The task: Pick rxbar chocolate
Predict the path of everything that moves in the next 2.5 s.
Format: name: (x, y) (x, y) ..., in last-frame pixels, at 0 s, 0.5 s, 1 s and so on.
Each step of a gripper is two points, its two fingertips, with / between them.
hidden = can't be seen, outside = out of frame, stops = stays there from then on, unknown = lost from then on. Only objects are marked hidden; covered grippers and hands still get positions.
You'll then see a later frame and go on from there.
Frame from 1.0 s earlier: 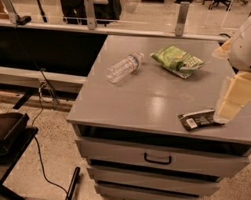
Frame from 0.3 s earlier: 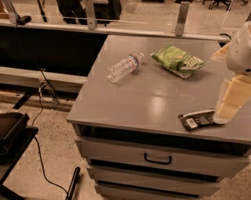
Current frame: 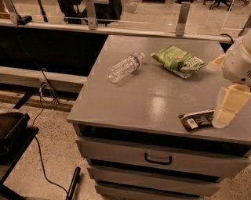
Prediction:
black rxbar chocolate bar: (201, 119) (201, 119) (201, 121) (202, 123) (202, 123) (209, 108)
robot gripper: (207, 68)/(217, 125) (199, 83)/(212, 131) (197, 97)/(208, 132) (197, 110)/(204, 131) (197, 114)/(202, 129) (204, 99)/(209, 115)

